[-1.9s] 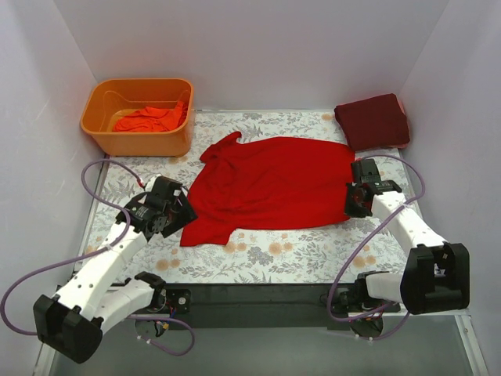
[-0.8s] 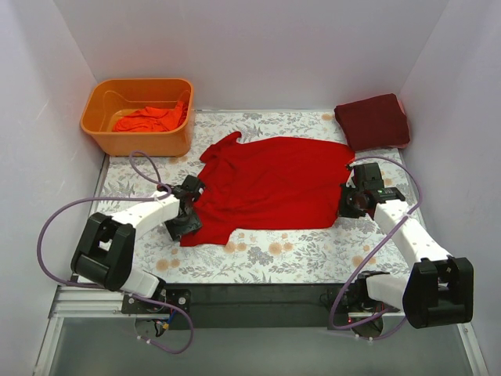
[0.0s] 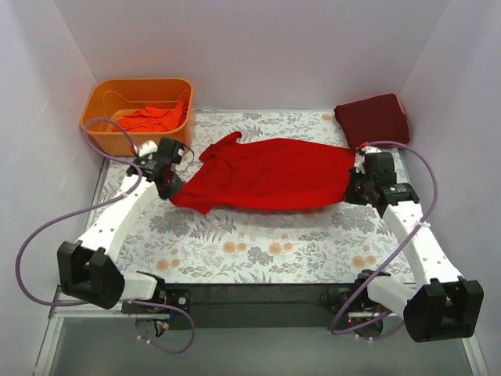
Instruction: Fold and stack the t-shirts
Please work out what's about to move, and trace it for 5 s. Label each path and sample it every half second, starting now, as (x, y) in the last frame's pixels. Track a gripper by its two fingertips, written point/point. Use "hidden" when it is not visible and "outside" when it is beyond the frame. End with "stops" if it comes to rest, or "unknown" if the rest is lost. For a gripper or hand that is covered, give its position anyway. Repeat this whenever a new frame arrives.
red t-shirt: (267, 175) (255, 158) (255, 185) (255, 213) (255, 236) (255, 237) (255, 242) (255, 244) (257, 239) (257, 245) (257, 243)
robot's left gripper: (171, 193)/(172, 191) (87, 131)/(89, 129) (54, 99)/(56, 97) (186, 157)/(188, 157) (194, 155)/(196, 155) (184, 170)/(186, 169) (179, 196)/(180, 195) (184, 202)/(185, 201) (187, 190)/(189, 189) (181, 198)/(183, 197) (179, 200)/(181, 199)
robot's right gripper: (345, 196)/(345, 196) (390, 137)/(390, 137) (412, 126)/(412, 126) (347, 170)/(347, 170) (344, 171)/(344, 171) (344, 176)/(344, 176) (348, 191)/(348, 191) (355, 181)/(355, 181) (355, 171)/(355, 171) (352, 186)/(352, 186) (358, 185)/(358, 185)

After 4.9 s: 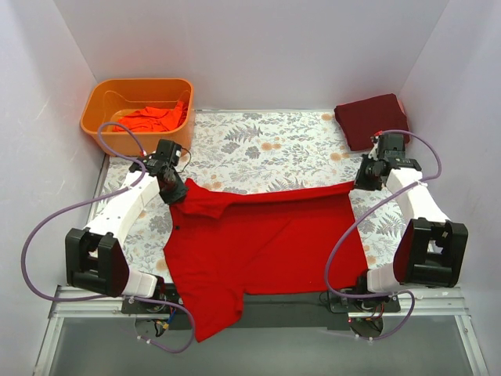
red t-shirt: (257, 245) (257, 239) (257, 233) (258, 231) (259, 229) (259, 233) stops
robot's left gripper: (180, 201)/(181, 200) (179, 186)/(181, 185) (181, 163)/(182, 162) (183, 151)/(184, 150) (179, 178)/(181, 177) (179, 200)/(181, 199) (187, 206)/(188, 205) (187, 205)/(188, 204) (187, 207)/(189, 206) (188, 214)/(189, 213) (199, 220)/(201, 219)
robot's right gripper: (355, 186)/(355, 186) (358, 179)/(358, 179) (352, 168)/(352, 168) (352, 159)/(352, 159) (355, 175)/(355, 175) (354, 191)/(354, 191) (352, 197)/(352, 197) (352, 196)/(352, 196) (349, 196)/(355, 198) (344, 186)/(357, 190) (278, 191)/(288, 188)

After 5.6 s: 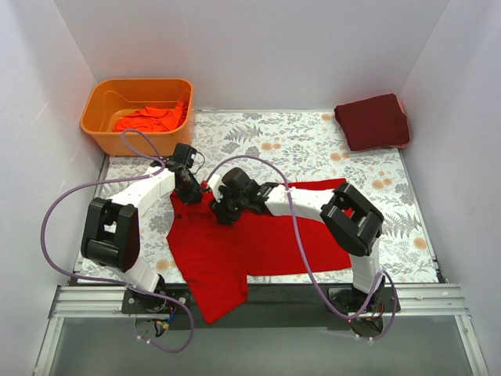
robot's left gripper: (198, 202)/(200, 201) (198, 203)/(200, 202) (195, 204)/(197, 203) (191, 224)/(193, 222) (180, 234)/(196, 221) (175, 199)/(186, 190) (178, 193)/(181, 191) (171, 189)/(176, 185) (171, 186)/(188, 174) (191, 204)/(208, 197) (192, 210)/(209, 205)
robot's right gripper: (218, 222)/(222, 214) (219, 220)/(221, 217) (223, 218)/(223, 218) (227, 226)/(227, 226) (231, 233)/(234, 224) (303, 180)/(311, 178) (332, 186)/(337, 188) (336, 177)/(341, 180) (342, 176)/(351, 180) (346, 190)/(351, 192) (344, 195)/(348, 197)

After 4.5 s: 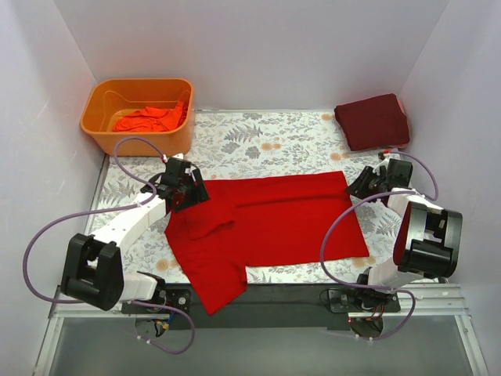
robot's left gripper: (191, 204)/(208, 197) (192, 210)/(209, 205) (190, 211)/(207, 205) (185, 215)/(202, 209) (182, 215)/(199, 210) (181, 210)/(198, 203) stops
robot's right gripper: (346, 190)/(351, 192) (344, 195)/(348, 197) (343, 195)/(343, 195) (349, 196)/(349, 196) (353, 193)/(356, 195) (287, 188)/(290, 186) (262, 199)/(264, 197) (262, 203)/(262, 202) (262, 201)/(264, 199) (263, 202)/(263, 202) (264, 204)/(264, 204)

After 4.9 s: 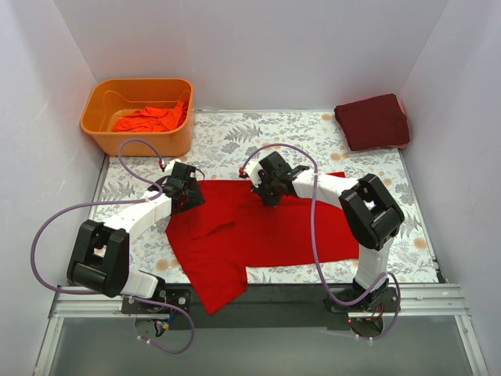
red t-shirt: (258, 226) (258, 227) (258, 227) (256, 226) (255, 226) (256, 224) (259, 214) (261, 208) stops
robot's left gripper: (181, 208)/(198, 201) (179, 209)/(197, 202) (175, 216)/(192, 209) (172, 216)/(189, 208) (168, 214)/(184, 205) (174, 207)/(186, 199) (178, 192)/(189, 184) (174, 191)/(190, 179) (167, 242)/(184, 229) (176, 247)/(186, 240) (178, 245)/(188, 238)
robot's right gripper: (264, 203)/(264, 203) (265, 203)/(265, 203) (264, 199)/(264, 199) (264, 201)/(264, 201) (275, 195)/(281, 190) (333, 194)/(340, 195) (340, 177)/(346, 180) (341, 173)/(349, 176) (326, 201)/(337, 203) (327, 203)/(338, 204) (325, 209)/(335, 210)

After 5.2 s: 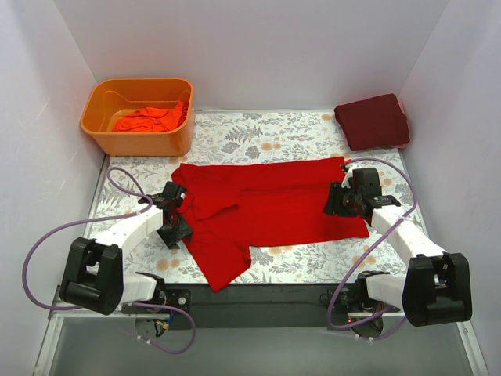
red t-shirt: (261, 208) (261, 208) (261, 208) (261, 208) (261, 207) (261, 205) (258, 196) (256, 192) stops
robot's left gripper: (179, 247)/(187, 240) (184, 244)/(186, 243) (186, 244)/(187, 242) (186, 241)/(188, 240) (187, 240)/(188, 239) (185, 232)/(187, 231) (177, 212)/(179, 210) (176, 201)/(177, 200) (176, 190)/(177, 189) (174, 196)/(175, 195) (164, 195)/(179, 184)
robot's right gripper: (324, 210)/(335, 210) (328, 208)/(340, 209) (350, 218)/(365, 224) (360, 230)/(370, 238) (365, 233)/(366, 233) (370, 219)/(370, 219) (367, 203)/(367, 203) (361, 197)/(361, 197) (362, 196)/(362, 196) (357, 193)/(357, 193) (346, 184)/(357, 187)

